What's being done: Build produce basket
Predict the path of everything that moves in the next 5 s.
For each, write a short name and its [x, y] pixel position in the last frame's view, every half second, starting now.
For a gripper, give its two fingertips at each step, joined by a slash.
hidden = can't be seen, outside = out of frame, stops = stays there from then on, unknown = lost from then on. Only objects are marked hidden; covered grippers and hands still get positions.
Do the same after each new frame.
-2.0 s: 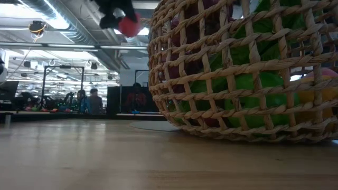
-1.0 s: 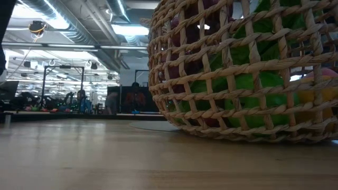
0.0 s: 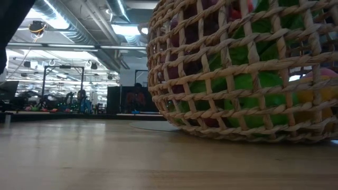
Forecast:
red fruit: [240, 8] [241, 8] [239, 9] [233, 17] [225, 28] [221, 33] [222, 37] [272, 69] [284, 77] stops
green apple: [260, 101] [260, 101] [259, 101] [255, 100] [251, 100] [249, 100] stops
yellow-orange fruit: [314, 103] [314, 103] [313, 103] [309, 103] [304, 103] stops
green leafy vegetable: [248, 47] [249, 47] [248, 47] [245, 46] [242, 46] stops
left gripper: [229, 11]/[250, 5] [230, 11]/[252, 5] [229, 11]/[251, 6] [222, 18]/[244, 13] [214, 29]/[237, 24] [211, 34]/[233, 28] [209, 36]/[239, 29] [197, 16]/[230, 13] outside outside outside

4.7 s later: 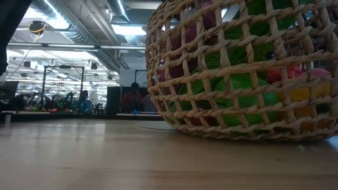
left gripper: outside outside [165, 42]/[182, 37] [165, 42]/[182, 37] [165, 43]/[182, 38] [166, 44]/[183, 39] [171, 42]/[186, 37] [177, 39]/[191, 34] [185, 35]/[199, 31] [193, 35]/[207, 31] [195, 37]/[209, 33]

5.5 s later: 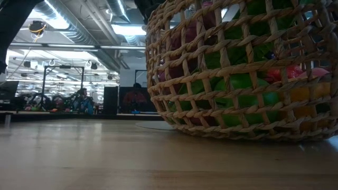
red-orange mango: hidden hidden hidden hidden [203, 2] hidden hidden [209, 5] [210, 8] [207, 28] [203, 45]
left gripper: [195, 37]/[209, 33] [195, 37]/[209, 33] [195, 37]/[209, 33] [195, 37]/[209, 33] [194, 36]/[208, 32] [168, 24]/[176, 22] [150, 17]/[153, 16] [144, 15]/[147, 14] [143, 14]/[145, 13] stops

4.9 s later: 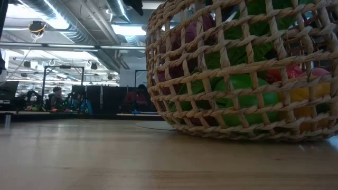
left gripper: [140, 15]/[143, 14] [140, 16]/[143, 15] [140, 18]/[145, 16] [142, 23]/[152, 20] [145, 29]/[160, 25] [148, 33]/[166, 28] [152, 34]/[171, 29] [153, 34]/[172, 29] [157, 33]/[177, 28] [157, 32]/[177, 27] [154, 33]/[171, 29]

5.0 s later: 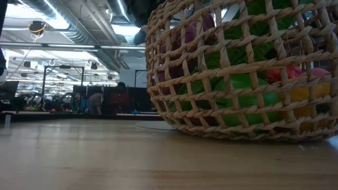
woven basket: [249, 64] [249, 64] [248, 64] [248, 65] [248, 65] [247, 65] [245, 64] [231, 55] [199, 50] [186, 63] [191, 82]
red fruit: [284, 77] [284, 77] [284, 77] [283, 77] [283, 77] [283, 76] [283, 74] [264, 65] [228, 56] [212, 69] [216, 91]
green apple: [247, 101] [247, 101] [247, 101] [247, 101] [247, 101] [246, 100] [245, 99] [222, 77] [192, 60] [195, 77] [196, 105]
yellow-orange fruit: [303, 105] [303, 105] [303, 105] [303, 105] [303, 105] [302, 104] [301, 102] [275, 82] [238, 65] [221, 79] [223, 102]
green leafy vegetable: [241, 47] [241, 47] [240, 47] [240, 47] [240, 47] [239, 47] [238, 46] [219, 34] [194, 26] [196, 49] [202, 73]
purple grapes: [186, 53] [186, 53] [186, 53] [185, 53] [185, 53] [185, 53] [183, 52] [165, 44] [146, 32] [158, 52] [168, 72]
red-orange mango: hidden hidden hidden hidden hidden hidden hidden hidden hidden [151, 63] [158, 81]
left gripper: [154, 33]/[171, 29] [153, 35]/[160, 33] [152, 36]/[156, 34] [151, 36]/[155, 34] [151, 35]/[155, 34] [151, 32]/[156, 31] [152, 27]/[156, 25] [147, 11]/[151, 10] outside [148, 16]/[153, 15] [157, 32]/[161, 30]

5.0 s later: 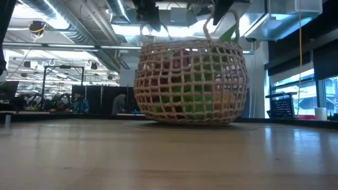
left gripper: [157, 32]/[161, 30] [157, 32]/[161, 31] [151, 30]/[159, 30] [143, 21]/[154, 23] outside outside outside outside [16, 2]/[20, 1] [66, 17]/[69, 13] [84, 42]/[87, 38]
right gripper: [213, 24]/[216, 25] [213, 30]/[217, 31] [205, 18]/[214, 26] outside outside outside outside [296, 6]/[299, 9] [281, 3]/[285, 1] [269, 17]/[273, 13] [264, 35]/[266, 32]

